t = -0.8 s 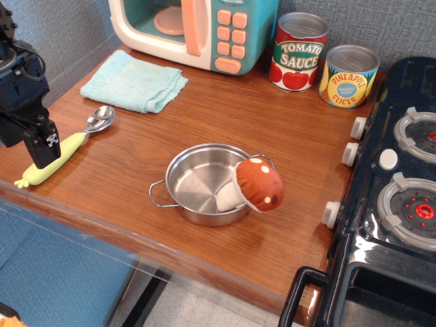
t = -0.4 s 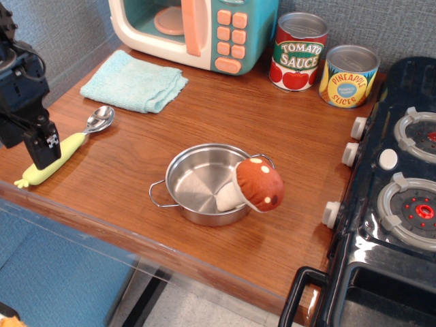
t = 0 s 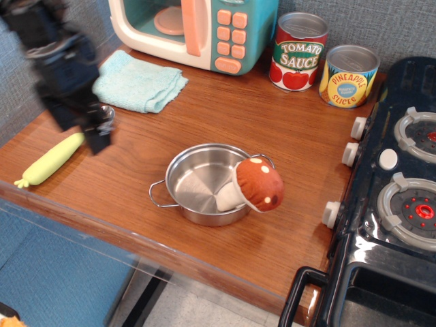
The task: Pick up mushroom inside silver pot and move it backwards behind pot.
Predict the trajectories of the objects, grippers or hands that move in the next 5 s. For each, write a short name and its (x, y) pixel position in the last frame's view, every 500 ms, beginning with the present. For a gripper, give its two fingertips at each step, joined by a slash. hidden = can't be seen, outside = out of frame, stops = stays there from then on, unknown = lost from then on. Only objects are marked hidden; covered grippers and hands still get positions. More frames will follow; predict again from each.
plush mushroom with red cap: (251, 186) (246, 187) (240, 188) (233, 189) (224, 189) (216, 189) (210, 188) (211, 185) (212, 172) (204, 160) (196, 164)
silver pot with two handles: (211, 184) (212, 183) (213, 182) (216, 183) (220, 184) (222, 185) (222, 188) (221, 190) (220, 187) (212, 181) (204, 180)
black robot gripper: (65, 128)/(99, 151) (147, 144)/(178, 174) (229, 159)/(258, 197) (250, 157)/(279, 196) (231, 142)/(261, 179) (205, 144)/(232, 180) (188, 155)/(211, 187) (193, 159)/(210, 184) (195, 150)/(208, 170) (186, 139)/(200, 157) (177, 141)/(193, 163)

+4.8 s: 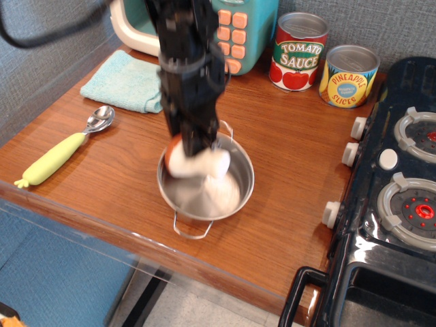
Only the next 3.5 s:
plush mushroom with red cap: (196, 157) (197, 173) (197, 186) (197, 196) (197, 196) (195, 195) (203, 159) (215, 110)
silver pot with two handles: (205, 178) (203, 183) (203, 191) (204, 200) stops
black robot gripper: (178, 138)/(191, 155) (176, 146)/(195, 174) (176, 154)/(199, 190) (181, 162)/(203, 201) (184, 173)/(202, 206) (183, 176)/(192, 190) (190, 140)/(198, 152) (199, 93)/(209, 104)

